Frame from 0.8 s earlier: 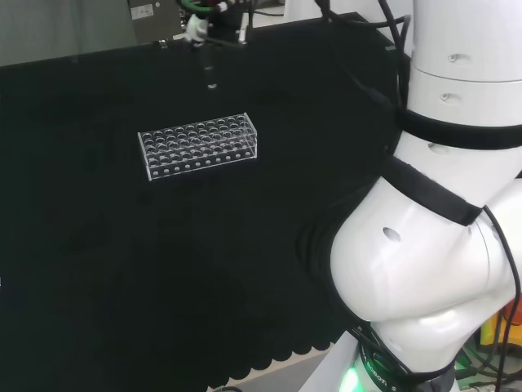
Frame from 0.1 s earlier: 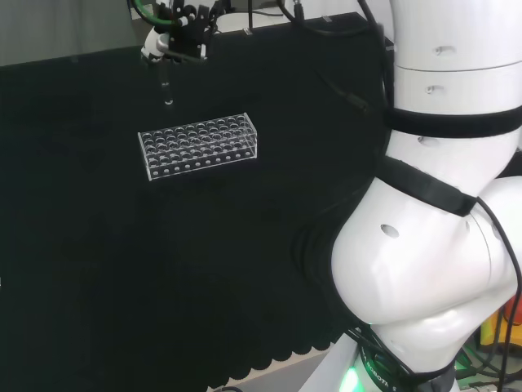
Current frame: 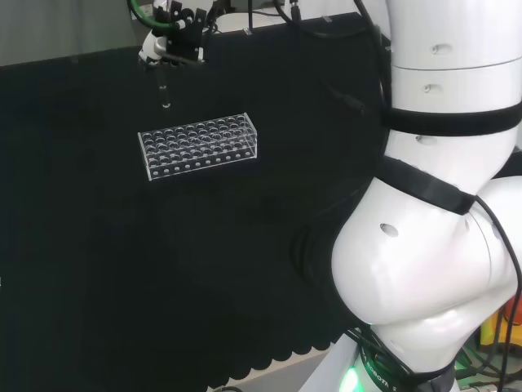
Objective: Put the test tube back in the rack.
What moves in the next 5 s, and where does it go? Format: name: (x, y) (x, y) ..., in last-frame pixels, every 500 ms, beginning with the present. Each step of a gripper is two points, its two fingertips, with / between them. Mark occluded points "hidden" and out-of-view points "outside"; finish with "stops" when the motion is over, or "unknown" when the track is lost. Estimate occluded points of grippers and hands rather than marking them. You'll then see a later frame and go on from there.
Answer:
clear test tube: (162, 84) (151, 96) (147, 103) (144, 110) (143, 116) (144, 119) (145, 124) (146, 131) (147, 138) stops
robot gripper: (152, 65)/(166, 68) (140, 77)/(155, 79) (137, 84)/(152, 85) (133, 91)/(149, 92) (132, 96)/(147, 97) (134, 100)/(150, 100) (137, 106)/(152, 106) (138, 113)/(153, 112) (139, 120)/(153, 119) stops

